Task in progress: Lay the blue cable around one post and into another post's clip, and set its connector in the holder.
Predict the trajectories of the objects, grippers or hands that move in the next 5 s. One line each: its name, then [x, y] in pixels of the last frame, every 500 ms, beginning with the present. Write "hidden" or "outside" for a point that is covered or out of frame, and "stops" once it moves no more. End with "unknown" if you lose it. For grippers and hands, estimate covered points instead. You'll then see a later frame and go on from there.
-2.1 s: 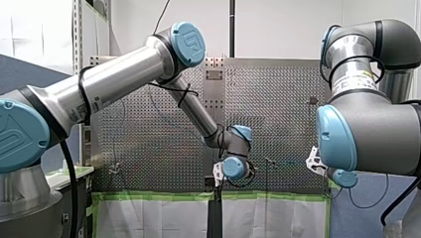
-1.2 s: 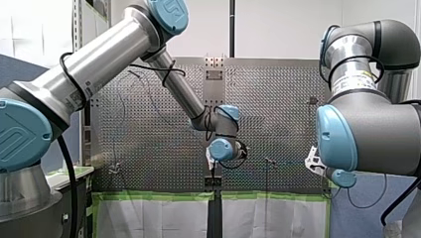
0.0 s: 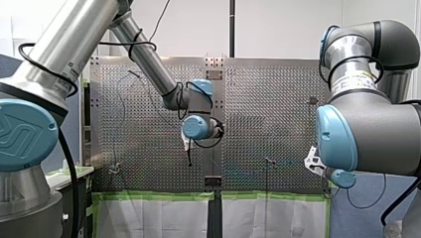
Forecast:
blue cable: [205, 153] [205, 153] [205, 153] [205, 153] [205, 153] [205, 153] [207, 151] [209, 149] [211, 148] [215, 144] [218, 138]
robot's left gripper: [221, 130] [212, 121] [202, 117] [193, 112] [181, 122] [172, 134] stops
robot's right gripper: [321, 164] [320, 164] [320, 164] [319, 164] [318, 164] [318, 164] [320, 164] [319, 156] [314, 146] [304, 130] [302, 113]

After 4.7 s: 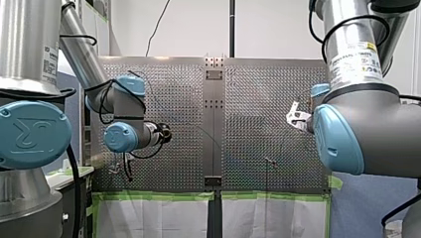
robot's right gripper: [303, 123] [304, 104] [310, 88] [311, 96] [314, 98] stops

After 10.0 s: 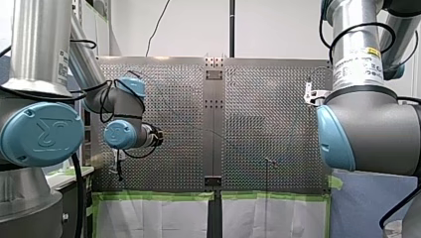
robot's right gripper: [313, 100] [313, 100] [314, 100] [315, 100] [317, 100] [319, 100] [323, 101] [332, 103] [339, 100] [323, 89] [310, 84]

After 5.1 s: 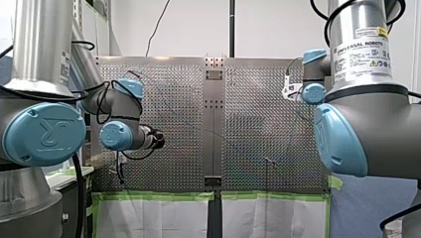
robot's left gripper: [162, 140] [164, 128] [162, 127] [158, 130] [156, 132] [155, 134] [154, 135] [153, 136] [147, 139] [140, 138] [147, 137]
robot's right gripper: [307, 90] [296, 118] [283, 125] [268, 124] [254, 140] [240, 143] [230, 145] [219, 149] [207, 154] [219, 146] [230, 145]

